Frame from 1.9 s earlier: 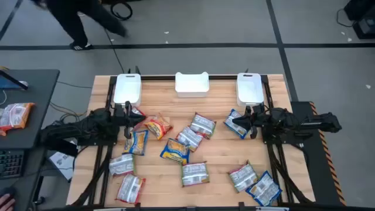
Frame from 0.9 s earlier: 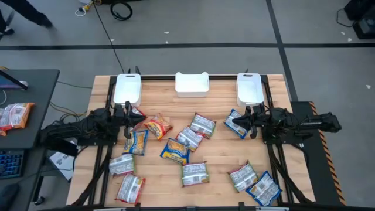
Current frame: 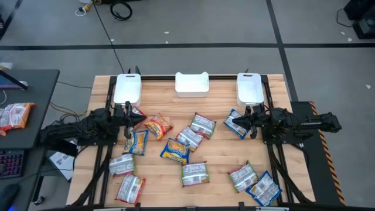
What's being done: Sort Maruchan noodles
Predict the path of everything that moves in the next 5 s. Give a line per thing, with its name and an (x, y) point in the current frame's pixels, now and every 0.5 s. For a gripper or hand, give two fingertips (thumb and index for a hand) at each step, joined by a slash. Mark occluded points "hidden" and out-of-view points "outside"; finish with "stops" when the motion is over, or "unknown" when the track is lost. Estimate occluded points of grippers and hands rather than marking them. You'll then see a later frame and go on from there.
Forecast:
robot's left gripper: (146, 117)/(146, 118) (146, 117)/(146, 118) (143, 113)/(143, 114) (147, 125)/(147, 125) (156, 130)/(156, 130) (164, 138)/(165, 138) (144, 136)/(151, 136) (150, 131)/(158, 130) (159, 129)/(167, 130) (162, 123)/(163, 132) (162, 126)/(160, 134)

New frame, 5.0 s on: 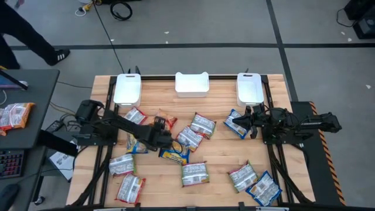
red noodle packet: (163, 122) (165, 118) (168, 116) (171, 113) (165, 105) (157, 95) (131, 75) (128, 78) stops
hand on the left: outside outside outside outside outside outside outside (105, 205)/(96, 203) (107, 201)/(98, 199) (109, 196)/(100, 194) (111, 191)/(102, 189)
robot's left gripper: (162, 126)/(160, 134) (163, 121)/(161, 127) (162, 117)/(160, 123) (165, 115)/(165, 116) (164, 114)/(164, 114) (141, 96)/(141, 96) (127, 73)/(127, 73) (125, 75)/(125, 75) (125, 74)/(125, 74) (125, 71)/(125, 71) (129, 74)/(129, 74)

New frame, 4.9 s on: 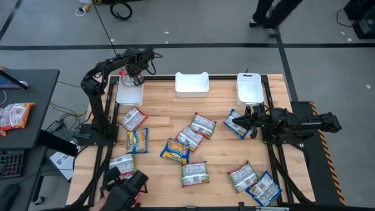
red noodle packet: (133, 119) (133, 119) (133, 119) (133, 119) (133, 119) (133, 119) (133, 119) (133, 119) (134, 118) (154, 123) (156, 118)
robot's left gripper: (129, 74)/(129, 74) (127, 71)/(129, 73) (123, 66)/(126, 71) (125, 64)/(128, 68) (136, 88)/(140, 92) (139, 112)/(146, 118) (127, 122)/(135, 128) (134, 123)/(142, 128) (137, 123)/(139, 124) (150, 124)/(150, 124) (163, 130)/(163, 130)

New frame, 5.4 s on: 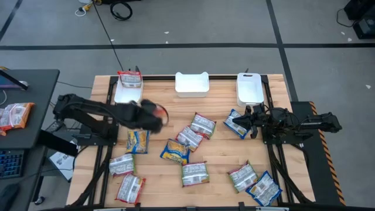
red noodle packet: (154, 113) (135, 85) (131, 82) stops
robot's left gripper: (150, 113)/(151, 113) (136, 84)/(136, 84) (133, 85)/(133, 84) (125, 85)/(125, 84) (130, 77)/(131, 77) (128, 79)/(128, 79) (130, 79)/(132, 75) (130, 69)/(135, 65) (146, 104)/(151, 105) (150, 148)/(155, 151) (145, 195)/(150, 198)

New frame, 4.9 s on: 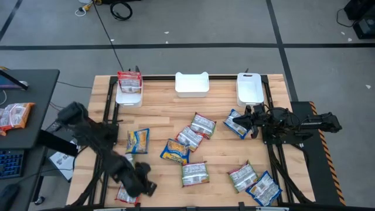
red noodle packet: (131, 189) (131, 189) (136, 188) (153, 188) (155, 189) (158, 189) (161, 190) (164, 189) (166, 175) (163, 137) hidden
robot's left gripper: (146, 190)/(151, 192) (126, 191)/(132, 194) (132, 187)/(138, 189) (151, 185)/(155, 190) (140, 182)/(146, 188) (145, 182)/(152, 188) (149, 183)/(156, 188) (156, 185)/(159, 189) (162, 174)/(162, 174) (156, 120)/(156, 120) (147, 83)/(147, 83)

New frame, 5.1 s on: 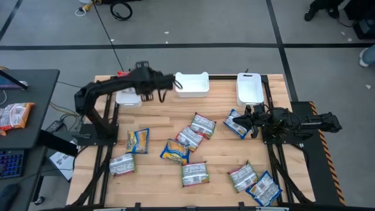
red noodle packet: hidden (132, 77) (123, 88) (125, 91) stops
blue and yellow noodle packet: (175, 151) (175, 151) (175, 151) (175, 151) (175, 151) (175, 151) (175, 151) (175, 151) (175, 151) (172, 162) (167, 179)
robot's left gripper: (143, 78)/(143, 78) (131, 72)/(131, 72) (116, 85)/(116, 85) (123, 86)/(123, 86) (124, 87)/(124, 87) (128, 85)/(127, 87) (127, 80)/(126, 86) (136, 77)/(136, 85) (165, 109)/(169, 120) (180, 127)/(183, 136) (179, 153)/(179, 164)
robot's right gripper: (233, 120)/(233, 119) (233, 120)/(233, 119) (233, 120)/(233, 119) (233, 120)/(233, 119) (233, 120)/(233, 119) (234, 119)/(233, 118) (238, 113)/(237, 111) (224, 130)/(224, 130) (212, 146)/(212, 146) (210, 147)/(210, 146) (209, 147)/(209, 147)

